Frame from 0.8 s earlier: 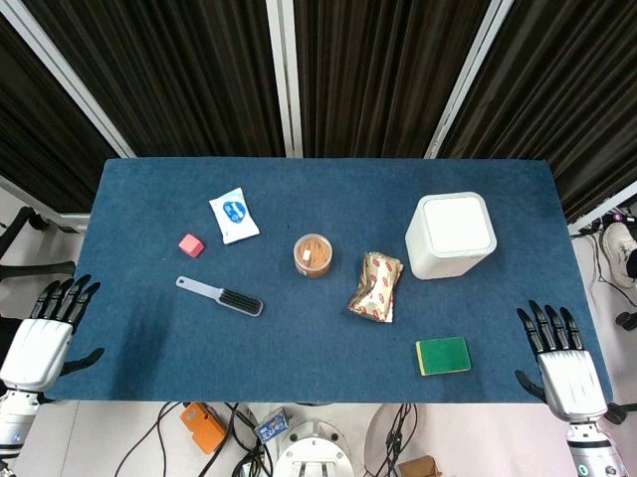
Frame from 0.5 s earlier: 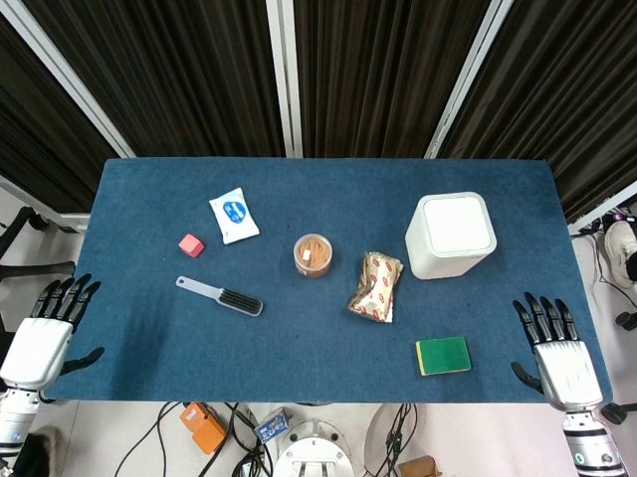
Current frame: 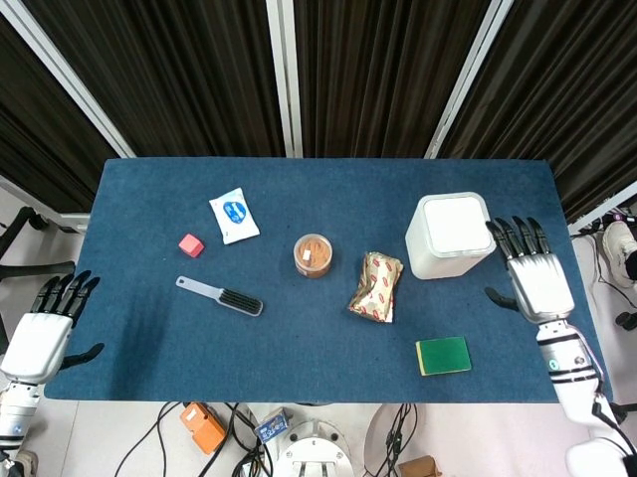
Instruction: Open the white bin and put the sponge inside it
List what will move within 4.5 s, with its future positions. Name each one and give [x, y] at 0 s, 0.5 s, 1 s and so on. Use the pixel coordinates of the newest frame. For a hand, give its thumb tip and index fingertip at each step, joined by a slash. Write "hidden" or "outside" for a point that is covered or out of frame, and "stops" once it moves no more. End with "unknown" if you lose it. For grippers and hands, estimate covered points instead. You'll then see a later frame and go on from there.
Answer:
green and yellow sponge: [443, 356] [443, 356] [443, 356] [443, 356] [443, 356] [444, 353] [458, 312] [467, 246] [450, 226] [447, 241]
right robot hand: [486, 288]/[487, 222] [469, 289]/[467, 224] [464, 288]/[462, 223] [477, 312]/[471, 247] [475, 363]/[456, 303] [459, 375]/[439, 325] [464, 333]/[459, 293] [471, 270]/[473, 221] [461, 252]/[461, 189] [481, 273]/[482, 207]

